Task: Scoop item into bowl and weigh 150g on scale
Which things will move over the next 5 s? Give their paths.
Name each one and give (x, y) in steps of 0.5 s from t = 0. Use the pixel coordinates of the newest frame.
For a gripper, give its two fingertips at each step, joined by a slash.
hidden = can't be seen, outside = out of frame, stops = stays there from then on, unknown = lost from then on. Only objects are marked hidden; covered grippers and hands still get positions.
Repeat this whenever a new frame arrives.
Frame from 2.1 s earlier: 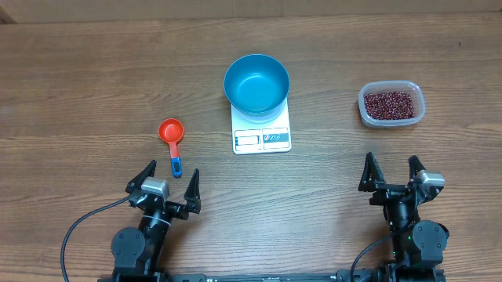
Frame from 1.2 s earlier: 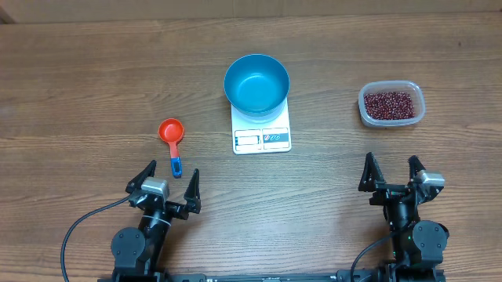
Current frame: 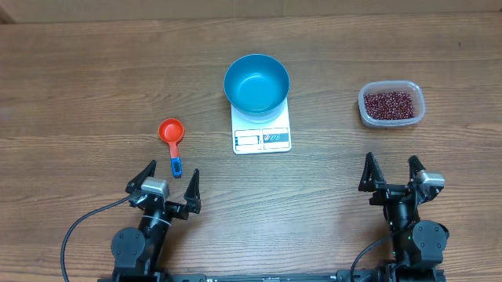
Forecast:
robot's left gripper: (156, 162)/(196, 171) (156, 162)/(196, 171) (157, 162)/(197, 171) (153, 167)/(194, 176) (147, 161)/(191, 169) (144, 141)/(189, 149) (143, 130)/(187, 136) (135, 123)/(178, 128) (139, 120)/(180, 125) stops

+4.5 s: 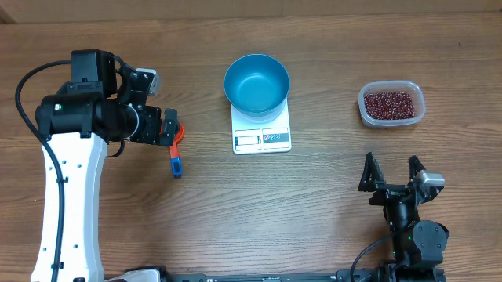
robot's left gripper: (138, 122)/(178, 128) (139, 122)/(179, 127) (143, 126)/(180, 128) (131, 129)/(168, 129) (131, 130)/(168, 129) (130, 131)/(167, 131) (128, 133)/(166, 132) (128, 131)/(166, 131) (130, 129)/(167, 128) (130, 130)/(167, 129) (134, 137)/(169, 136)

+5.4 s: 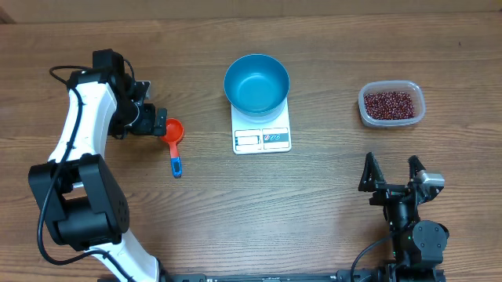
red measuring scoop with blue handle tip: (173, 145) (173, 145) (173, 145) (173, 145) (173, 145) (173, 145) (173, 145) (174, 144) (176, 145) (176, 143) (173, 103)
robot's left gripper: (130, 131)/(165, 132) (129, 125)/(165, 127) (137, 125)/(172, 129) (138, 125)/(172, 129) (138, 123)/(172, 128) (140, 128)/(174, 132) (141, 130)/(175, 134) (152, 131)/(164, 133) (158, 132)/(158, 132) (157, 132)/(158, 132) (144, 99)/(145, 99)

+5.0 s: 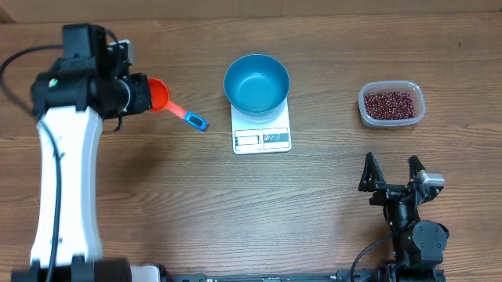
red measuring scoop with blue handle tip: (173, 103) (179, 121) (193, 124) (213, 127) (213, 126) (213, 126) (213, 126) (213, 127) (223, 130) (254, 132) (268, 128)
robot's left gripper: (144, 99)/(145, 99) (150, 135)/(151, 135) (164, 139)/(164, 138) (182, 142)/(183, 142) (182, 141)/(182, 141) (181, 142)/(181, 141) (181, 142)/(181, 142) (182, 142)/(182, 142) (193, 144)/(193, 143) (225, 145)/(226, 145) (242, 135)/(243, 135)
robot's right gripper: (370, 155)/(410, 157) (370, 155)/(410, 157) (370, 155)/(410, 157) (370, 155)/(410, 157) (370, 155)/(410, 157) (352, 162)/(383, 160) (355, 161)/(388, 163) (322, 144)/(340, 144) (317, 150)/(321, 148) (317, 151)/(321, 148) (317, 145)/(323, 146)

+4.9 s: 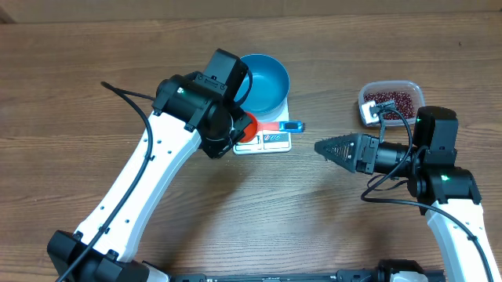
red measuring scoop with blue handle tip: (264, 127) (286, 131) (300, 137) (304, 142) (305, 142) (309, 143) (310, 141) (310, 141) (311, 141) stops
robot's left gripper: (236, 137)/(237, 137) (258, 140)/(259, 140) (269, 145)/(269, 144) (272, 147)/(273, 147) (273, 147)/(274, 147) (277, 148)/(278, 148) (278, 148)/(278, 148) (278, 148)/(278, 148) (260, 161)/(297, 135) (256, 165)/(295, 143) (238, 158)/(282, 147)

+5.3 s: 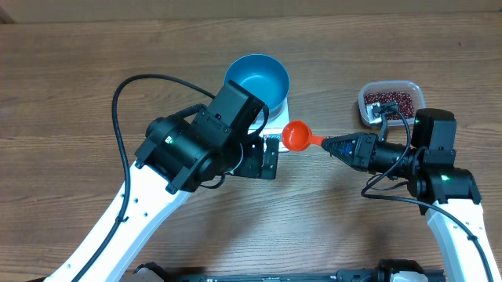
red measuring scoop with blue handle tip: (317, 139) (329, 142) (331, 146) (345, 148) (355, 149) (361, 150) stops
robot's left gripper: (227, 155)/(273, 161) (222, 149)/(264, 162) (238, 150)/(238, 150) (242, 139)/(242, 139) (255, 141)/(255, 141) (270, 144)/(270, 144) (272, 147)/(272, 147) (275, 144)/(275, 144) (270, 143)/(270, 143) (271, 136)/(271, 136) (268, 136)/(268, 136)
robot's right gripper: (324, 144)/(324, 144) (332, 147)/(332, 147) (334, 151)/(334, 151) (347, 153)/(347, 153) (359, 155)/(359, 155) stops

